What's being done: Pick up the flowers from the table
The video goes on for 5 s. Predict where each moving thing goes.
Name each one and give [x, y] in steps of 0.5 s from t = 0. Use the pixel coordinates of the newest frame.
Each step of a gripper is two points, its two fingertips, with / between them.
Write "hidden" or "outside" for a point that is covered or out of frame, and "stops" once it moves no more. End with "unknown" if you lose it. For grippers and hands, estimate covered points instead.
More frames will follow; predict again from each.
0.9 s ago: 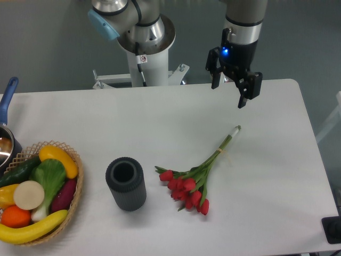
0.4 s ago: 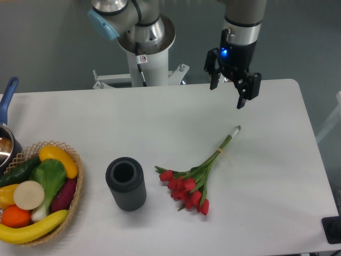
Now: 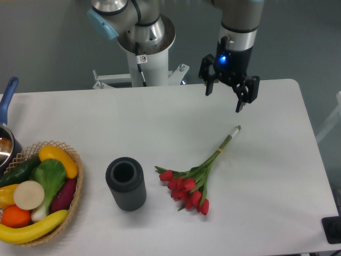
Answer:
dark gray ribbed vase: [126, 183] [126, 183] [126, 183] [126, 183] [126, 182] [126, 175] [126, 171] stops
gripper: [238, 109]/[210, 94] [227, 124]/[198, 112] [216, 144]/[188, 130] [216, 156]/[191, 142] [217, 162]/[192, 148] [223, 161]/[199, 147] [223, 166]/[199, 152] [217, 164]/[204, 157] [214, 163]/[208, 160] [221, 165]/[217, 163] [219, 155]/[215, 153]

